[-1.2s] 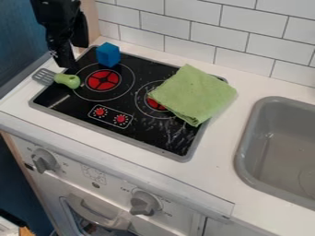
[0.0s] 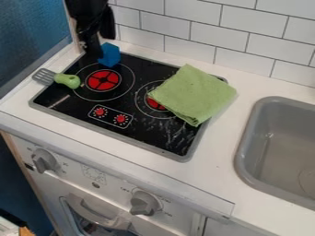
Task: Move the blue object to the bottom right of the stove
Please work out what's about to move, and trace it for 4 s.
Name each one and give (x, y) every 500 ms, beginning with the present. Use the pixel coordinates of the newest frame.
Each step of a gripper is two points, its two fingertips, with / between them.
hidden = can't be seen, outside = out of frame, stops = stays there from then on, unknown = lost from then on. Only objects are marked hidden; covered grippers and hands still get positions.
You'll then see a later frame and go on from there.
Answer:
blue cube: (108, 55) (108, 55) (108, 54) (116, 78) (124, 101) (132, 125) (141, 131) (148, 127) (148, 127)
black robot gripper: (98, 57)/(112, 39) (108, 63)/(124, 48) (107, 66)/(121, 56) (114, 92)/(130, 81) (121, 118)/(139, 106) (128, 145)/(147, 131) (138, 154)/(160, 139) (145, 150)/(172, 135) (143, 150)/(174, 133)

